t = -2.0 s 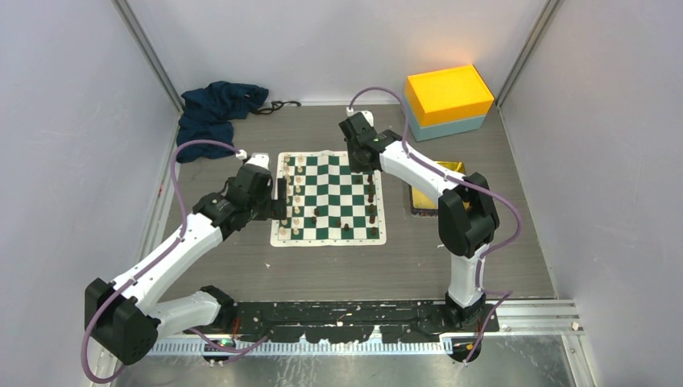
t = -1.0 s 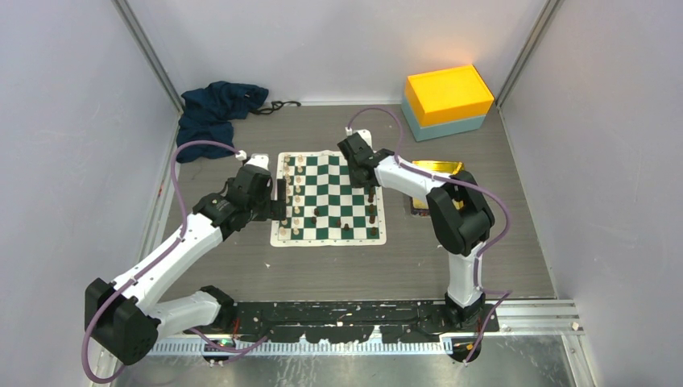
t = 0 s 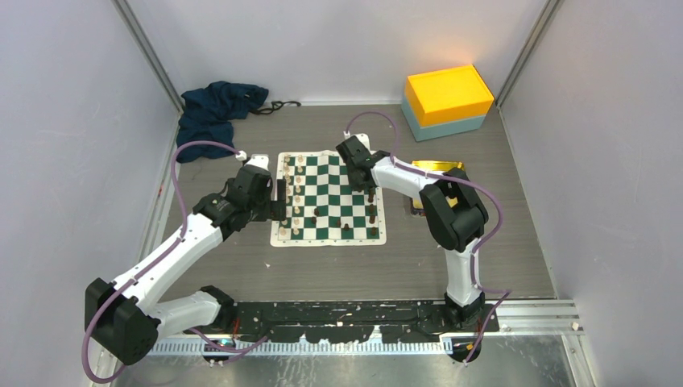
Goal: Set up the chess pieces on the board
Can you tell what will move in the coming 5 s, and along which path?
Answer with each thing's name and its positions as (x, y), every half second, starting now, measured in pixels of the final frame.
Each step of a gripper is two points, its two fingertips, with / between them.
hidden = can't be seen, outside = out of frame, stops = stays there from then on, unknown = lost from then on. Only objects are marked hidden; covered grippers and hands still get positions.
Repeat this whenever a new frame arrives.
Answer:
robot's right gripper: (358, 187)/(361, 186) (357, 186)/(360, 186) (356, 187)/(360, 186) (354, 188)/(361, 186) (343, 186)/(351, 184) (321, 188)/(331, 184) (313, 204)/(323, 199) (311, 210)/(321, 206) (313, 213)/(321, 209) stops

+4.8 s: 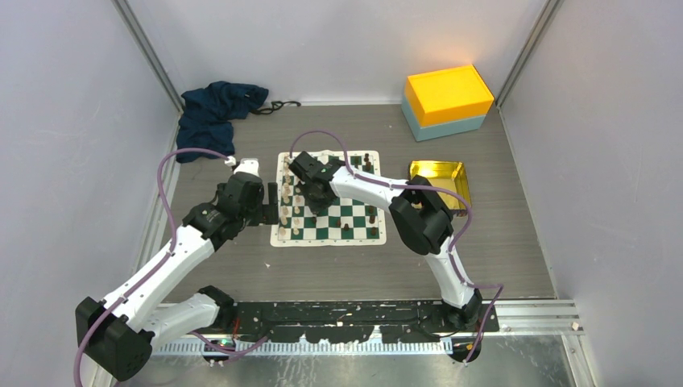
dark chess pawn: (317, 212) hidden hidden hidden hidden hidden hidden hidden hidden (360, 200) (360, 200)
robot's right gripper: (317, 212)/(318, 211) (318, 209)/(320, 208) (324, 194)/(326, 193) (347, 190)/(349, 190) (355, 196)/(357, 195) (357, 195)/(359, 194) (357, 195)/(360, 195) stops

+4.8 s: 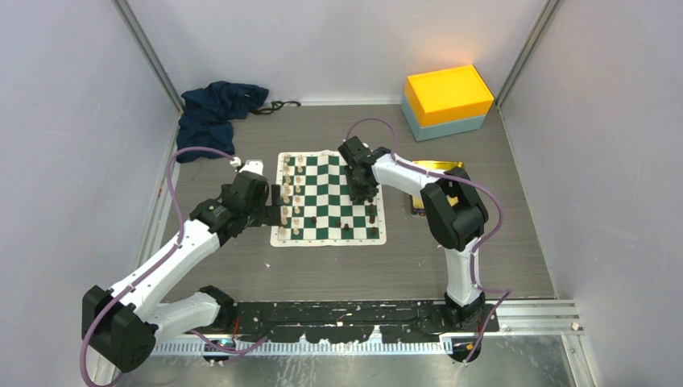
robot's right gripper: (356, 200)/(363, 199) (355, 196)/(363, 195) (346, 197)/(353, 193) (336, 211)/(344, 206) (333, 221)/(342, 215) (334, 225)/(343, 220) (334, 227)/(341, 222) (336, 225)/(339, 224) (339, 222)/(342, 221) (348, 210)/(351, 209) (354, 206)/(357, 205)

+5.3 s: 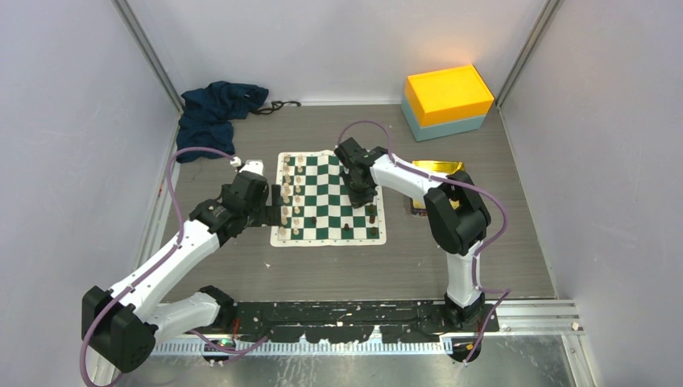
robot's right gripper: (356, 207)/(359, 206) (357, 208)/(359, 207) (358, 209)/(361, 208) (359, 211)/(362, 210) (357, 212)/(362, 210) (357, 213)/(363, 211) (355, 208)/(362, 206) (355, 202)/(362, 200) (345, 215)/(353, 211) (342, 220)/(351, 215) (341, 224)/(351, 219)

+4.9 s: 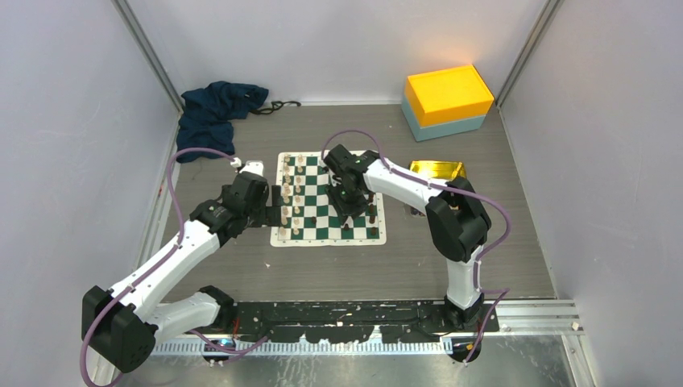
dark chess pawn: (346, 227) (346, 227) (346, 227) (346, 227) (347, 226) hidden hidden hidden hidden (361, 220) (361, 220)
robot's right gripper: (342, 223)/(352, 219) (342, 227)/(352, 222) (343, 228)/(350, 224) (345, 228)/(348, 227) (348, 226)/(350, 225) (354, 218)/(356, 217) (359, 218)/(362, 217) stops

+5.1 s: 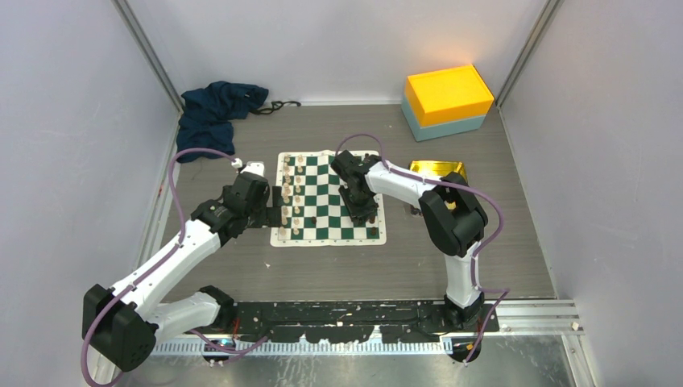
robot's right gripper: (357, 223)/(364, 220) (353, 214)/(361, 211) (332, 204)/(341, 199) (317, 215)/(327, 209) (311, 219)/(321, 213) (311, 221)/(320, 215) (311, 219)/(317, 216) (313, 218)/(315, 217) (314, 217)/(316, 216) (332, 214)/(334, 213) (350, 226)/(352, 225)

